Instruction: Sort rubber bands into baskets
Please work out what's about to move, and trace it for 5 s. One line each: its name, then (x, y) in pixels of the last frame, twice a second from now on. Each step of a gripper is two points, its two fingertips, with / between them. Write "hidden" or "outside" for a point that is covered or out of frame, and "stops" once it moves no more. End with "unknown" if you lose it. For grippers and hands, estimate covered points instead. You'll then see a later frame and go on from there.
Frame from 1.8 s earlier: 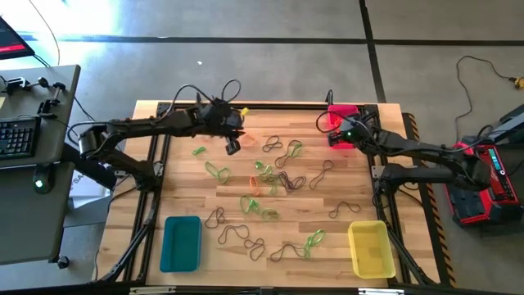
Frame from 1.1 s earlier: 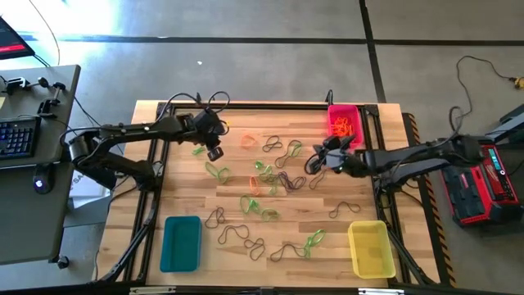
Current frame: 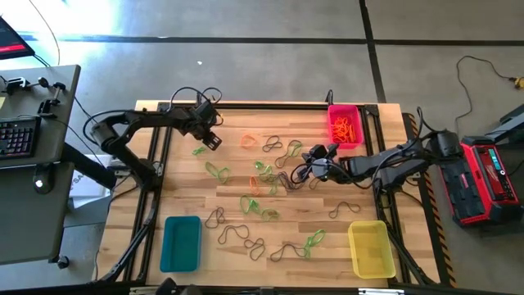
orange rubber band: hidden hidden (240, 138) (249, 141) (256, 145) (259, 148) (261, 150) (262, 154) (260, 173) stops
robot's left gripper: (206, 136)/(211, 140) (208, 136)/(209, 137) (226, 139)/(226, 139) (251, 146)/(251, 146) (258, 159)/(258, 159) (258, 159)/(258, 159) (259, 156)/(259, 158) (259, 156)/(259, 156) (253, 159)/(253, 159) stops
robot's right gripper: (302, 155)/(302, 155) (302, 155)/(302, 155) (298, 160)/(300, 159) (282, 162)/(285, 155) (268, 159)/(272, 152) (261, 154)/(263, 151) (264, 150)/(264, 150) (268, 149)/(268, 148) (265, 162)/(266, 162) (267, 163)/(271, 159) (265, 162)/(266, 161)

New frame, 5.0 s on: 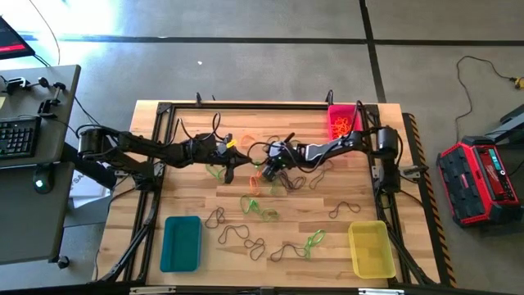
orange rubber band: (260, 174) hidden hidden hidden hidden hidden hidden (344, 123) stops
robot's left gripper: (252, 160)/(252, 160) (252, 160)/(252, 160) (252, 161)/(252, 161) (252, 161)/(252, 161) (252, 161)/(252, 161) (252, 160)/(252, 160) (252, 158)/(252, 158) (251, 152)/(251, 152) (248, 153)/(248, 154) (238, 148)/(240, 153) (243, 142)/(245, 148)
robot's right gripper: (265, 162)/(266, 161) (268, 159)/(268, 159) (284, 141)/(284, 141) (321, 125)/(321, 125) (350, 124)/(350, 124) (349, 125)/(351, 124) (342, 121)/(343, 121) (309, 130)/(309, 130) (298, 144)/(298, 144) stops

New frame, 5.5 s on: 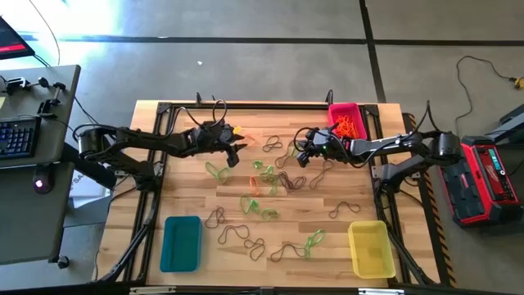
orange rubber band: (247, 141) (247, 141) (247, 141) (249, 141) (252, 141) (258, 145) (267, 152) (275, 157) (280, 160) (281, 161) (292, 153)
robot's left gripper: (245, 139)/(247, 145) (248, 140)/(251, 146) (246, 142)/(248, 148) (246, 143)/(247, 148) (249, 149)/(250, 149) (255, 156)/(255, 156) (265, 159)/(265, 159) (270, 158)/(270, 158) (275, 161)/(275, 161) stops
robot's right gripper: (298, 143)/(298, 143) (296, 141)/(296, 141) (296, 141)/(296, 141) (296, 141)/(296, 141) (294, 144)/(294, 144) (296, 141)/(296, 141) (295, 143)/(296, 141) (289, 150)/(291, 147) (282, 160)/(283, 153) (282, 158)/(282, 156) (288, 148)/(288, 148)

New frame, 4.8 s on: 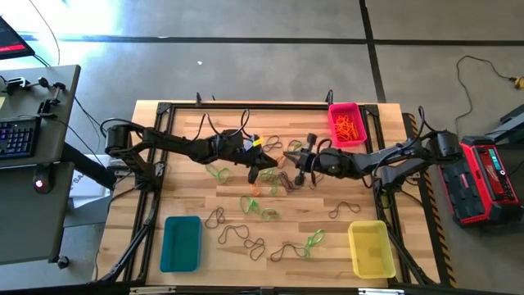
orange rubber band: (281, 161) (309, 141) hidden (348, 134) (348, 134) (348, 134) hidden (347, 130) stops
robot's left gripper: (278, 164)/(278, 165) (277, 154)/(277, 159) (275, 156)/(275, 161) (275, 157)/(275, 162) (275, 159)/(275, 164) (268, 159)/(267, 165) (265, 162)/(265, 164) (259, 168)/(259, 168) (259, 166)/(259, 170) (260, 170)/(259, 176) (260, 176)/(260, 179)
robot's right gripper: (283, 154)/(283, 153) (307, 132)/(307, 132) (342, 112)/(342, 112) (356, 113)/(356, 113) (354, 117)/(355, 116) (346, 112)/(351, 111) (330, 125)/(330, 125) (308, 148)/(308, 148) (291, 155)/(291, 155) (287, 158)/(287, 158) (285, 158)/(285, 158)

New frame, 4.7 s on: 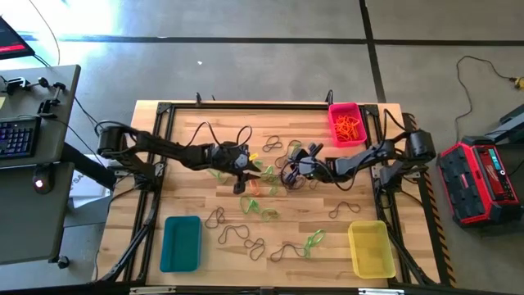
orange rubber band: (255, 186) (255, 186) (255, 186) (255, 186) (255, 186) (255, 183) (256, 180) (259, 175) (266, 167) (273, 159) (278, 156)
robot's left gripper: (261, 172)/(261, 178) (260, 181)/(260, 185) (260, 179)/(260, 187) (259, 180)/(259, 187) (257, 177)/(257, 184) (256, 178)/(256, 185) (255, 179)/(255, 181) (255, 174)/(255, 174) (264, 162)/(264, 162) (266, 153)/(266, 153) (270, 151)/(270, 151)
robot's right gripper: (286, 159)/(286, 159) (285, 157)/(285, 157) (284, 157)/(284, 157) (284, 156)/(284, 156) (284, 156)/(284, 156) (285, 156)/(285, 156) (285, 157)/(285, 157) (285, 157)/(285, 157) (279, 166)/(281, 163) (273, 175)/(276, 168) (271, 172)/(274, 164)

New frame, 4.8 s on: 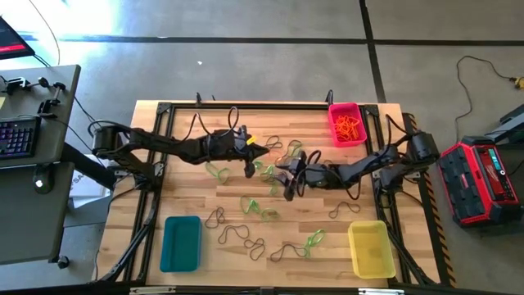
orange rubber band: (278, 154) (278, 158) (279, 161) (280, 165) (288, 161) (299, 151) hidden hidden hidden hidden hidden
robot's left gripper: (269, 150)/(269, 150) (273, 157)/(273, 157) (272, 158)/(272, 158) (273, 166)/(273, 166) (273, 163)/(273, 166) (272, 162)/(273, 168) stops
robot's right gripper: (273, 176)/(276, 168) (273, 166)/(277, 158) (274, 174)/(278, 165) (275, 167)/(278, 160) (281, 160)/(282, 160) (319, 127)/(319, 127) (351, 115)/(351, 115) (352, 124)/(352, 124) (348, 128)/(353, 126) (345, 123)/(352, 121) (338, 114)/(347, 112)

